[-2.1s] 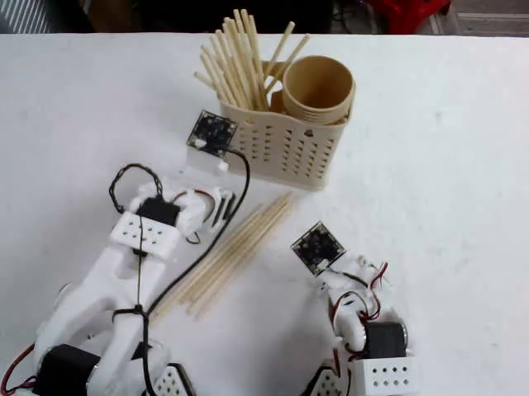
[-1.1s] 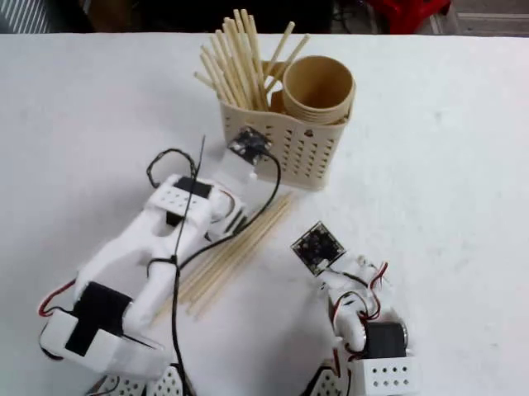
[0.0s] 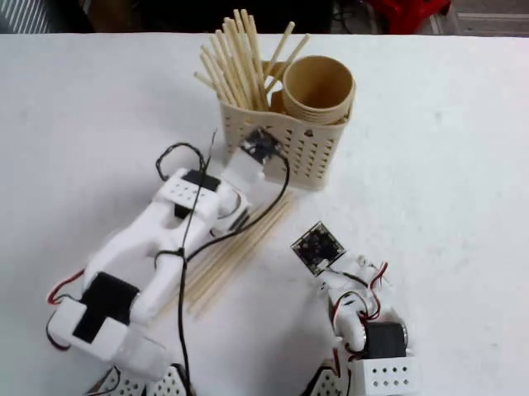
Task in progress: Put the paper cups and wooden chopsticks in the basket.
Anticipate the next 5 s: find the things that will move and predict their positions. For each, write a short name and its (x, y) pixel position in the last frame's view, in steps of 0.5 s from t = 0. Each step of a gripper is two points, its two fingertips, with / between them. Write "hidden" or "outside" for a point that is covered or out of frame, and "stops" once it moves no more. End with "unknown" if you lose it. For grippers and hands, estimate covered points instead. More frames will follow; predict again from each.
wooden chopstick: (207, 262) (207, 262) (207, 262) (207, 262) (207, 262) (205, 261) (198, 256) (193, 252) (193, 252) (193, 241) (187, 216)
wooden chopstick: (207, 268) (207, 268) (207, 268) (207, 268) (207, 268) (206, 267) (200, 268) stops
left gripper: (219, 222)/(233, 233) (226, 233)/(239, 244) (224, 231)/(237, 242) (224, 230)/(235, 242) (225, 231)/(235, 240) (228, 232)/(236, 240) (213, 231)/(223, 239) (196, 235)/(208, 243) (195, 239)/(206, 248) (197, 230)/(203, 235) (195, 200)/(201, 205)

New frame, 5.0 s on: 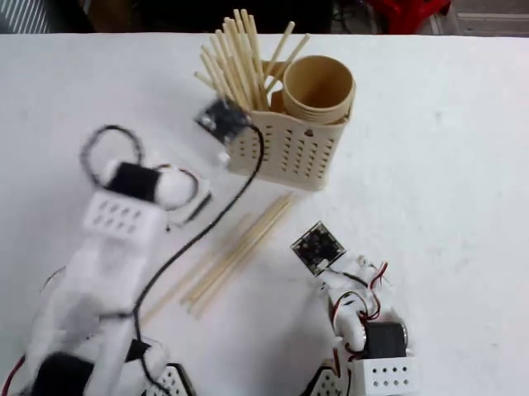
wooden chopstick: (187, 216) (207, 74) (250, 54) (257, 60) (258, 76) (258, 84) stops
wooden chopstick: (196, 269) (196, 269) (196, 269) (196, 269) (196, 269) (196, 269) (196, 269) (196, 269) (196, 268) (195, 265) (189, 246)
left gripper: (195, 200)/(201, 205) (206, 68)/(213, 70) (261, 8)/(278, 7) (262, 10)/(276, 8) (244, 38)/(268, 40) (216, 125)/(239, 132) (213, 226)/(230, 239) (214, 232)/(228, 244) (219, 234)/(228, 242) (218, 234)/(224, 239) (213, 215)/(219, 219)

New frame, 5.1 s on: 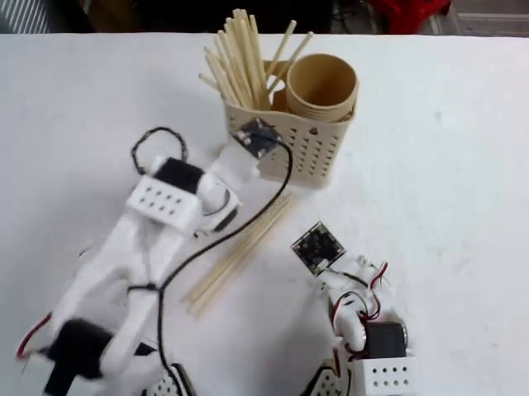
wooden chopstick: (188, 242) (190, 148) (221, 75) (248, 56) (263, 81) (267, 87) stops
left gripper: (212, 210)/(217, 215) (207, 95)/(214, 97) (230, 34)/(238, 36) (244, 16)/(258, 18) (230, 64)/(253, 70) (215, 147)/(235, 157) (220, 223)/(236, 234) (221, 233)/(236, 245) (224, 234)/(238, 246) (227, 237)/(239, 248) (229, 241)/(238, 249)

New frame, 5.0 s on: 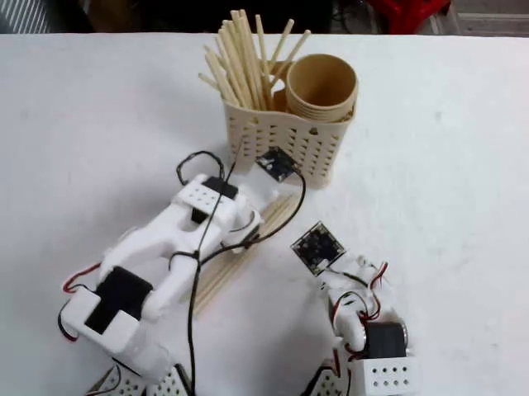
wooden chopstick: (232, 249) (231, 247) (211, 221) (203, 141) (230, 50) (254, 50) (262, 64) (273, 82) stops
left gripper: (229, 241)/(238, 249) (232, 241)/(237, 246) (216, 208)/(222, 212) (212, 112)/(221, 112) (237, 9)/(250, 3) (255, 5)/(270, 4) (243, 27)/(267, 29) (206, 122)/(229, 129) (216, 166)/(235, 175) (226, 210)/(241, 221) (232, 237)/(243, 247)

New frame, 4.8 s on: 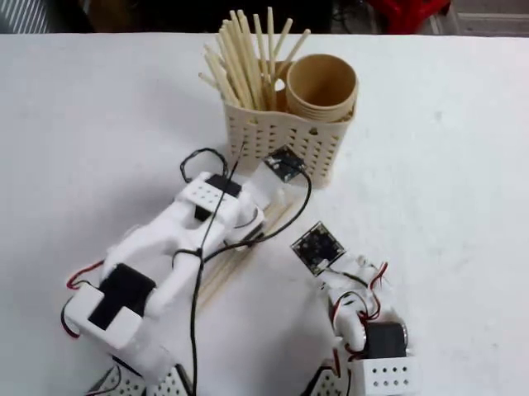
wooden chopstick: (236, 245) (227, 242) (224, 242) (216, 240) (216, 240) (216, 240) (216, 240) (218, 240) (220, 239) (221, 240) (218, 228)
wooden chopstick: (237, 255) (229, 247) (226, 246) (221, 244) (221, 244) (222, 244) (223, 244) (225, 244) (228, 244) stops
left gripper: (231, 237)/(245, 248) (233, 237)/(240, 243) (229, 235)/(236, 242) (216, 229)/(226, 238) (215, 231)/(228, 241) (217, 232)/(230, 243) (218, 234)/(231, 245) (217, 235)/(229, 245) (217, 236)/(228, 246) (218, 238)/(226, 245) (218, 223)/(224, 228)

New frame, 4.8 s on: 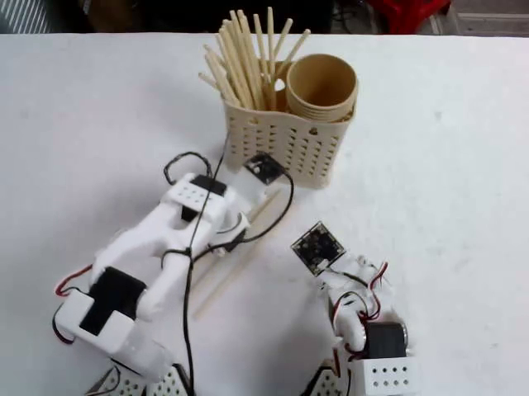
wooden chopstick: (222, 240) (214, 209) (224, 159) (245, 98) (263, 49) (264, 66) (265, 81) stops
left gripper: (219, 239)/(225, 244) (217, 200)/(223, 204) (230, 139)/(237, 142) (252, 64)/(263, 65) (269, 4)/(286, 4) (264, 14)/(288, 14) (246, 104)/(268, 112) (232, 203)/(249, 215) (224, 232)/(239, 244) (224, 235)/(238, 246) (227, 238)/(240, 249)

